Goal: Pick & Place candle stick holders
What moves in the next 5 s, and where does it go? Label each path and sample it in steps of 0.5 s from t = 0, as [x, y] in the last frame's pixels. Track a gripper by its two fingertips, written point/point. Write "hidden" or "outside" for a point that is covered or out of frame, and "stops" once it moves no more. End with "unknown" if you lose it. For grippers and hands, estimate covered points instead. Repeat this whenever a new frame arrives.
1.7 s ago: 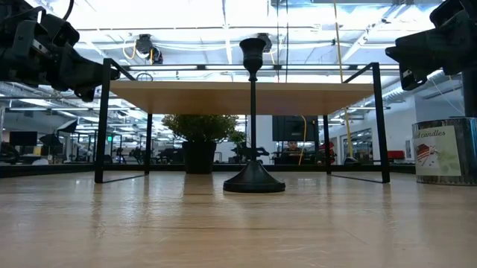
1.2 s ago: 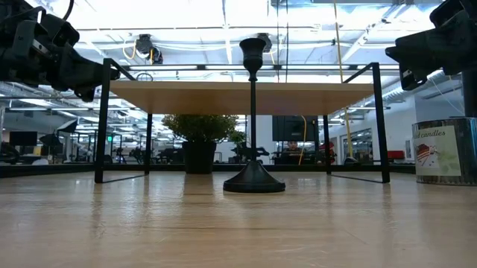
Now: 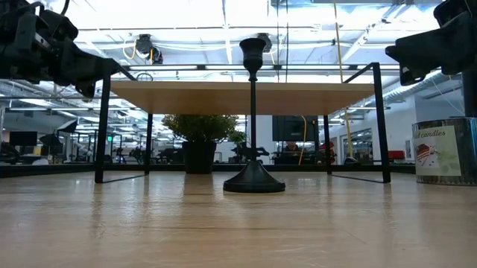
black candlestick holder: hidden hidden hidden hidden hidden hidden hidden hidden [69, 6] [182, 3] [188, 45]
robot's left gripper: [121, 68]/[120, 67] [115, 41]/[114, 39] outside outside outside outside outside outside outside outside [194, 42]/[195, 41]
robot's right gripper: [401, 59]/[393, 64] [399, 26]/[391, 31] [397, 30]/[389, 35] [395, 36]/[387, 41] [395, 26]/[387, 32] [395, 21]/[387, 27] [395, 21]/[387, 27] [395, 22]/[387, 28] [395, 18]/[387, 24] [393, 24]/[385, 29] [390, 36]/[383, 41]

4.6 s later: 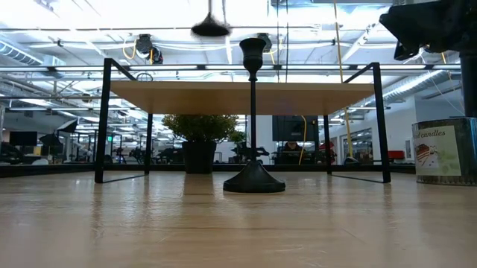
black candlestick holder: [210, 2] [183, 56] [177, 65] [171, 62] [171, 62] [169, 62] [162, 63] [154, 64] stops
wooden shelf with black metal frame: [241, 112] [241, 112] [241, 112] [241, 112] [241, 112] [237, 112] [225, 112] [214, 112] [209, 112] stops
robot's left gripper: outside [191, 52]/[191, 52] [183, 65]/[185, 64] [177, 63]/[178, 62] [171, 72]/[177, 69] [165, 57]/[171, 52] [152, 46]/[155, 39] [154, 44]/[155, 35] [186, 46]/[186, 34] [225, 66]/[224, 51] [239, 73]/[237, 60]
robot's right gripper: [392, 27]/[385, 32] [390, 35]/[382, 40] [389, 41]/[382, 46] [389, 46]/[381, 51] [388, 41]/[380, 47] [383, 32]/[369, 46] [340, 36]/[329, 49] [313, 45]/[308, 56] [322, 54]/[318, 62] [339, 29]/[330, 40] [344, 25]/[334, 33]

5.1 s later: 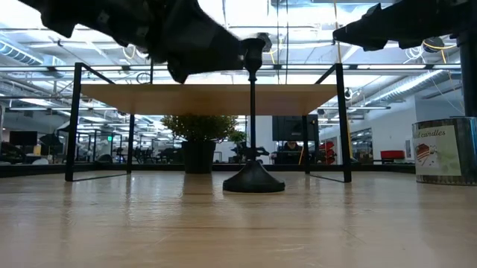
black candlestick holder: [253, 117] [253, 117] [258, 108] [271, 61] [237, 23] [224, 53] [219, 62] stops
robot's left gripper: [242, 63]/[243, 50] [250, 95]/[257, 82] [256, 104]/[263, 98] [280, 8]/[281, 6] [239, 2]/[240, 2] [226, 52]/[226, 52] [223, 59]/[224, 58] [217, 66]/[223, 64] [212, 68]/[219, 68] [213, 65]/[219, 64] [215, 60]/[221, 59]
robot's right gripper: [345, 25]/[334, 32] [345, 26]/[334, 32] [345, 26]/[334, 32] [345, 26]/[334, 33] [345, 28]/[334, 34] [346, 31]/[335, 38] [346, 31]/[335, 39] [350, 31]/[337, 38] outside/[394, 4] outside outside

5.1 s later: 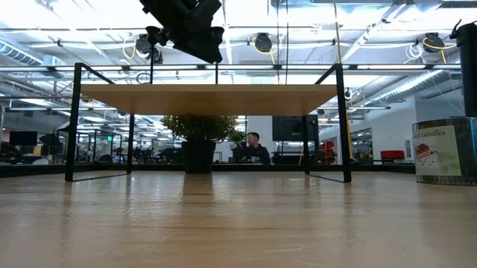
black candlestick holder: hidden hidden hidden hidden hidden [368, 29] [297, 18] [286, 52] [282, 65] [281, 65] [277, 65]
robot's left gripper: [215, 60]/[221, 59] [215, 59]/[222, 58] [215, 59]/[222, 58] [215, 59]/[222, 58] [216, 58]/[223, 57] [219, 54]/[226, 53] [221, 52]/[228, 51] stops
robot's right gripper: outside outside outside outside outside outside [290, 11]/[291, 11] [280, 64]/[281, 64] [279, 62]/[280, 63] [280, 65]/[282, 67] [284, 62]/[288, 67]

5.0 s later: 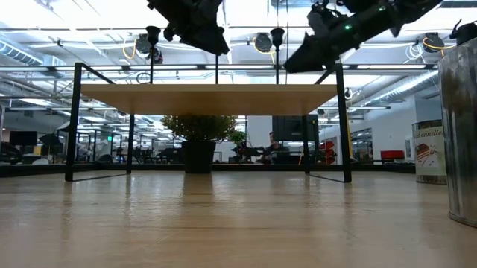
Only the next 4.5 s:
candle tin with pale label: hidden hidden hidden hidden hidden hidden [59, 70] [139, 43] [142, 60] [142, 63]
robot's left gripper: [222, 51]/[228, 50] [216, 53]/[218, 47] [66, 72]/[63, 55] outside outside outside outside [133, 15]/[133, 15] [134, 37]/[134, 37] [136, 40]/[135, 39]
robot's right gripper: [284, 62]/[288, 67] [308, 66]/[310, 70] [312, 61]/[312, 66] stops

